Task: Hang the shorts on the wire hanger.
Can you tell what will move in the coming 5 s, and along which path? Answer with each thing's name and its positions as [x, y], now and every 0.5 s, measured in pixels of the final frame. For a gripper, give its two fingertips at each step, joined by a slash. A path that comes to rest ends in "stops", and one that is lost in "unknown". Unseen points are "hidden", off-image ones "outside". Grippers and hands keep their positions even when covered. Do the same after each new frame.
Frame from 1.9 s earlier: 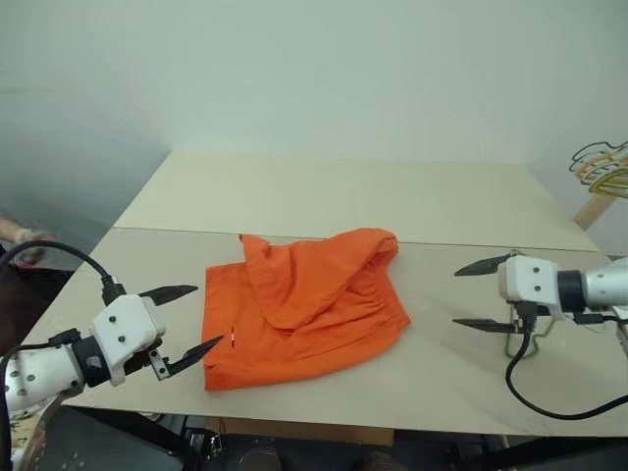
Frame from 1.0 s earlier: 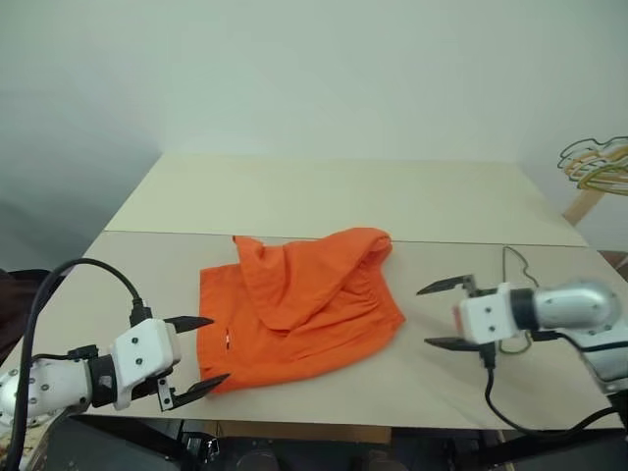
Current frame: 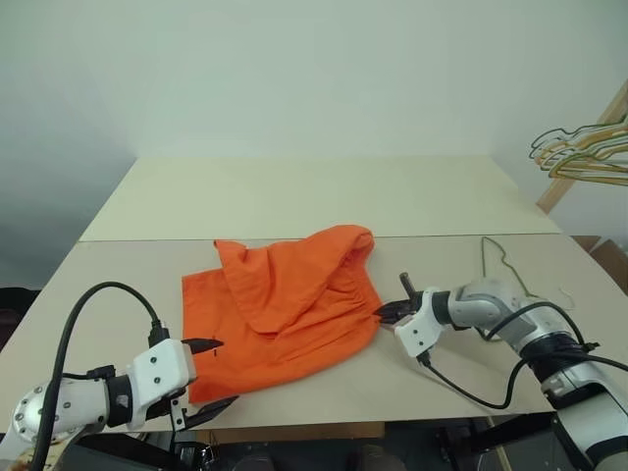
orange shorts: [280, 314] [279, 313] [280, 303] [285, 250] [280, 128] [265, 181] [275, 308] [285, 323] [284, 329] [279, 332] [274, 334]
green wire hanger: [506, 290] [505, 290] [504, 290] [508, 290] [508, 288] [488, 280] [503, 289] [508, 290] [506, 289] [501, 288] [492, 283]
left gripper: [225, 343]/[239, 396] [219, 354]/[225, 393] [217, 345]/[214, 365] [213, 231]/[211, 245] [159, 37]/[159, 46] [161, 195]/[163, 204] [207, 393]/[205, 401] [214, 410]/[211, 431] [212, 355]/[214, 422] [250, 285]/[272, 336] [271, 289]/[291, 344]
right gripper: [373, 313]/[378, 320] [370, 320]/[375, 327] [369, 309]/[374, 316] [373, 232]/[374, 239] [398, 90]/[396, 97] [375, 189]/[375, 195] [369, 327]/[375, 335] [391, 337]/[398, 353] [410, 293]/[419, 334] [444, 267]/[449, 275] [448, 279]/[450, 286]

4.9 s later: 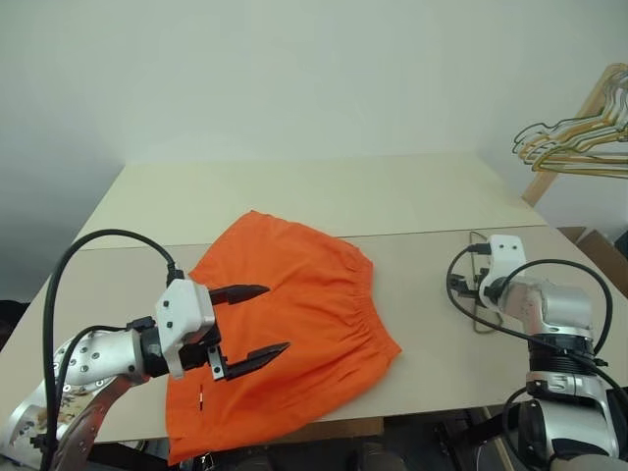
green wire hanger: [494, 284] [486, 282] [477, 276] [427, 237] [345, 177] [315, 171] [306, 185] [290, 187] [288, 184] [294, 187] [295, 190]
left gripper: [271, 288]/[290, 343] [273, 291]/[294, 347] [273, 280]/[296, 333] [271, 239]/[298, 270] [273, 177]/[295, 178] [282, 159]/[286, 159] [276, 167]/[280, 167] [258, 161]/[262, 164] [238, 151]/[243, 154] [242, 152]/[246, 156] [251, 162]/[256, 170]
right gripper: [448, 278]/[450, 286] [447, 283]/[449, 289] [441, 283]/[442, 288] [407, 263]/[407, 267] [349, 232]/[346, 236] [327, 232]/[322, 238] [334, 232]/[316, 251] [356, 260]/[341, 282] [343, 282]/[342, 302] [334, 289]/[334, 303] [329, 299]/[329, 305]

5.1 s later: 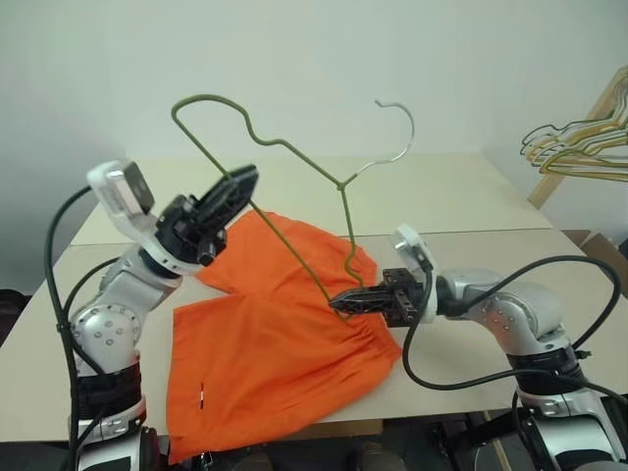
orange shorts: [278, 333] [278, 331] [271, 333] [272, 332] [276, 331] [278, 331] [281, 330] [292, 319] [289, 306] [270, 314] [267, 321]
green wire hanger: [295, 190] [407, 218] [442, 292] [452, 321] [438, 316] [412, 307] [386, 297] [385, 266] [367, 229] [328, 232] [321, 240]
left gripper: [253, 165]/[258, 173] [278, 277]/[296, 312] [287, 296]/[298, 341] [288, 310]/[296, 358] [286, 314]/[296, 361] [285, 313]/[296, 360] [285, 313]/[296, 359] [283, 316]/[296, 362] [291, 223]/[307, 272] [293, 153]/[290, 204] [284, 191]/[284, 222]
right gripper: [329, 301]/[329, 305] [421, 313]/[421, 317] [467, 370]/[467, 374] [475, 389]/[476, 393] [460, 380]/[461, 384] [437, 367]/[438, 371] [414, 354]/[415, 358] [399, 318]/[400, 322] [386, 290]/[387, 294] [369, 287]/[370, 291] [364, 288]/[365, 292]

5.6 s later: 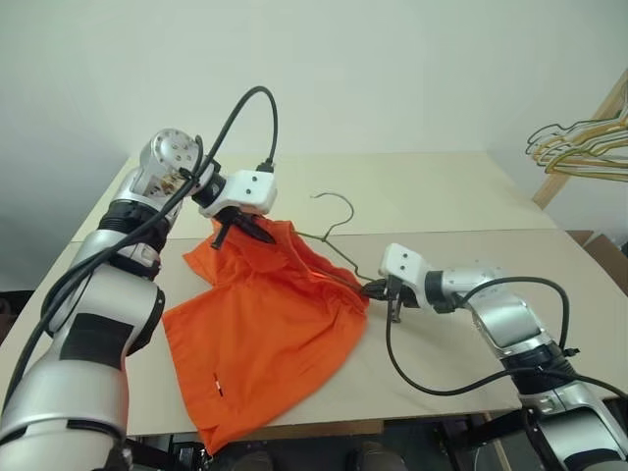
orange shorts: [263, 329] [258, 326] [254, 323] [252, 320] [250, 320] [252, 319] [275, 317] [274, 318] [279, 321] [290, 316] [303, 310]
green wire hanger: [312, 249] [304, 248] [290, 232] [285, 228] [285, 227] [282, 230] [281, 230] [283, 230] [279, 244] [283, 249] [294, 244]
left gripper: [272, 235]/[276, 243] [264, 232]/[268, 239] [251, 223]/[255, 230] [247, 220]/[251, 227] [245, 220]/[249, 227] [241, 223]/[245, 230] [241, 227]/[245, 233] [243, 226]/[247, 232] [235, 236]/[239, 242] [238, 241]/[241, 247] [247, 237]/[250, 243]
right gripper: [359, 288]/[360, 292] [387, 259]/[379, 274] [399, 283]/[389, 298] [360, 289]/[351, 303] [343, 291]/[339, 298] [338, 287]/[338, 290] [366, 285]/[367, 288] [365, 287]/[366, 290] [370, 282]/[371, 286] [367, 263]/[368, 267] [359, 243]/[358, 252]

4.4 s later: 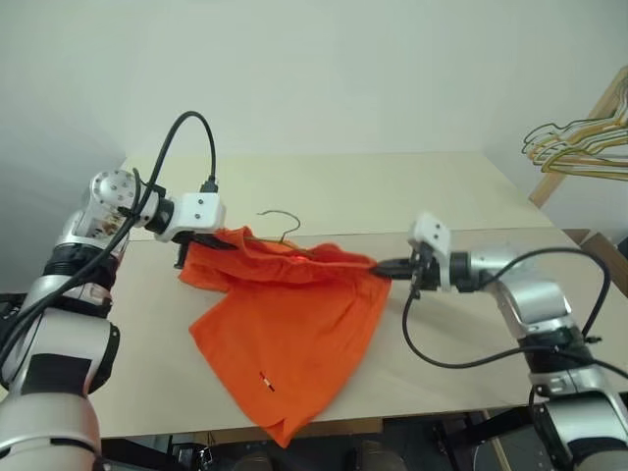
orange shorts: [287, 318] [302, 310] [307, 310] [317, 309] [325, 309] [345, 300] [402, 282] [491, 270] [559, 265] [574, 277] [576, 289]
green wire hanger: [281, 250] [293, 244] [297, 244] [308, 244] [314, 241] [346, 224] [439, 197] [581, 201] hidden hidden hidden
left gripper: [235, 242]/[239, 248] [246, 236]/[249, 242] [252, 238]/[255, 244] [263, 238]/[266, 244] [267, 232]/[270, 244] [254, 204]/[259, 239] [262, 152]/[277, 199] [298, 148]/[323, 195] [326, 182]/[351, 229] [334, 184]/[360, 233] [335, 184]/[362, 234]
right gripper: [369, 268]/[370, 272] [358, 243]/[359, 249] [361, 242]/[353, 261] [358, 242]/[359, 265] [367, 247]/[365, 260] [391, 249]/[389, 255] [456, 238]/[455, 244] [568, 238]/[567, 244] outside outside outside

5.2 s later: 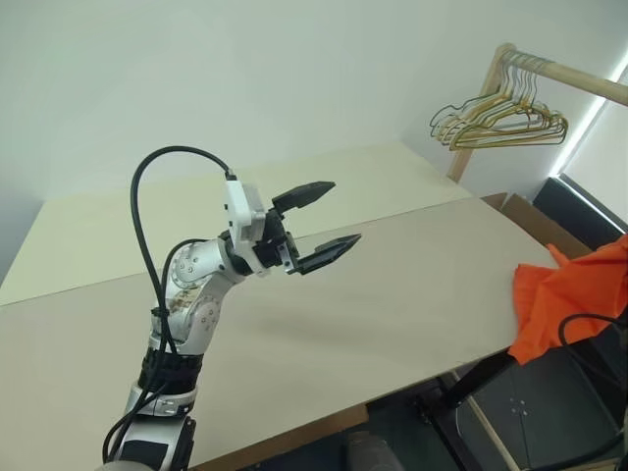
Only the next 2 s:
orange shorts: [577, 294] [581, 306] [593, 325] [608, 348] [614, 359]
left gripper: [336, 184]/[362, 235] [338, 183]/[362, 236] [304, 195]/[332, 243] [263, 211]/[294, 251] [240, 225]/[272, 261]
right gripper: outside outside outside [416, 182]/[382, 216] [400, 213]/[377, 247]

